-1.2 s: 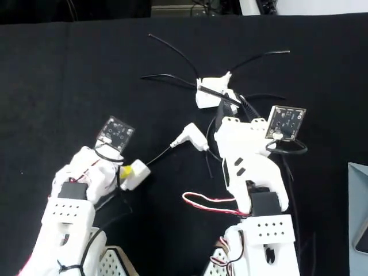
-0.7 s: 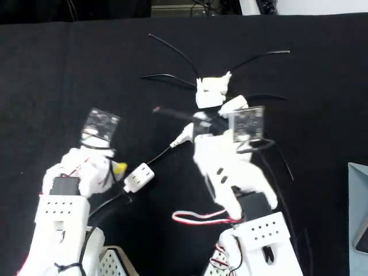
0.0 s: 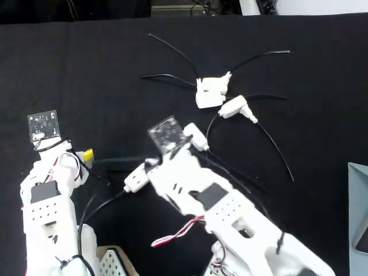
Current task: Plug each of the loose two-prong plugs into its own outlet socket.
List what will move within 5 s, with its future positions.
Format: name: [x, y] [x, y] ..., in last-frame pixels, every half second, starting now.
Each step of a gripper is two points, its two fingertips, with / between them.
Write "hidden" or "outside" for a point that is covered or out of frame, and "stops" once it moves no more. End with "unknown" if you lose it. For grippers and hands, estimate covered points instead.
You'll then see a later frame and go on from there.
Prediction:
white plug with black cord: [154, 164] [150, 166] [147, 169] [149, 167] [147, 169] [148, 168] [147, 166] [145, 170] [159, 141] [173, 111] [184, 88]
white socket with black cord: [139, 177] [138, 178] [138, 178] [138, 178] [138, 178] [138, 178] [138, 178] [139, 180] [154, 152] [170, 125] [182, 103]
right gripper: [147, 167]/[157, 159] [144, 170]/[154, 162] [141, 173]/[152, 164] [143, 170]/[153, 162] [141, 173]/[151, 164] [142, 172]/[152, 163] [140, 170]/[151, 162] [141, 174]/[151, 165] [160, 149]/[171, 142] [180, 125]/[192, 119] [198, 109]/[210, 103]

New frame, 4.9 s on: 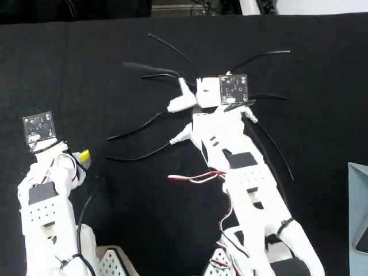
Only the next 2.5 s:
left gripper: [89, 152]/[83, 170] [89, 152]/[82, 163] [88, 151]/[81, 155] [100, 172]/[90, 172] [100, 173]/[90, 172] [99, 179]/[90, 178]
right gripper: [195, 106]/[209, 100] [206, 121]/[216, 117] [216, 136]/[224, 135] [216, 159]/[223, 158] [225, 175]/[231, 173] [225, 175]/[231, 173]

